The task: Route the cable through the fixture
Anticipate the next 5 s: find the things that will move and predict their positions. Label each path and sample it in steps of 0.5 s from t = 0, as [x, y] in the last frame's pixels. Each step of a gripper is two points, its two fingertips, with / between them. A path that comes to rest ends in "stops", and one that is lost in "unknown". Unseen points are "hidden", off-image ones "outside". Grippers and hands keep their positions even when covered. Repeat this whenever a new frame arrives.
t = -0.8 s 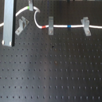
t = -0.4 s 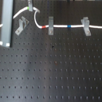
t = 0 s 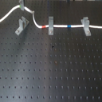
robot gripper: [22, 10]/[23, 10] [18, 12]/[19, 11] [17, 13]/[18, 12] [19, 13]/[20, 13] [21, 14]/[22, 13] [21, 14]/[23, 13] [20, 13]/[22, 13] [20, 14]/[22, 14] [20, 15]/[22, 15] [20, 15]/[22, 15] [21, 18]/[23, 17]

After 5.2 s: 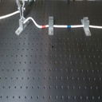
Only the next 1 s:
robot gripper: [21, 19]/[23, 18] [21, 19]/[23, 19] [19, 17]/[20, 16]

